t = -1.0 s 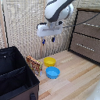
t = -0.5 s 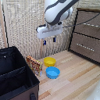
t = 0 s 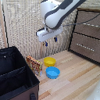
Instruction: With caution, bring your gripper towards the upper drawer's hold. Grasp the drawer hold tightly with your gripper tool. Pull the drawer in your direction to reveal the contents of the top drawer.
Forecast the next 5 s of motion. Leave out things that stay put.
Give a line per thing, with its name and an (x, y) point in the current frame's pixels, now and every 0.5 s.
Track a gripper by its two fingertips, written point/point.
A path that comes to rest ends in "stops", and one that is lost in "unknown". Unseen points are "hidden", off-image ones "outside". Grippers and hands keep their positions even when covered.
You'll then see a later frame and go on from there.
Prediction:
gripper: (55, 41)/(47, 45) (56, 39)/(49, 44) (57, 35)/(50, 41) (59, 33)/(53, 40) (60, 31)/(55, 39) (65, 28)/(61, 37) (74, 27)/(71, 36) (85, 23)/(81, 32) (92, 22)/(87, 31) (97, 22)/(93, 30) (96, 23)/(95, 25)

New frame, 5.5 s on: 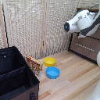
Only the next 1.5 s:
brown fabric drawer with metal handle: (92, 25) (89, 26) (86, 28) (84, 30)
gripper: (95, 24)/(94, 25) (89, 26)/(89, 27) (82, 29)/(81, 30) (76, 33)/(75, 34)

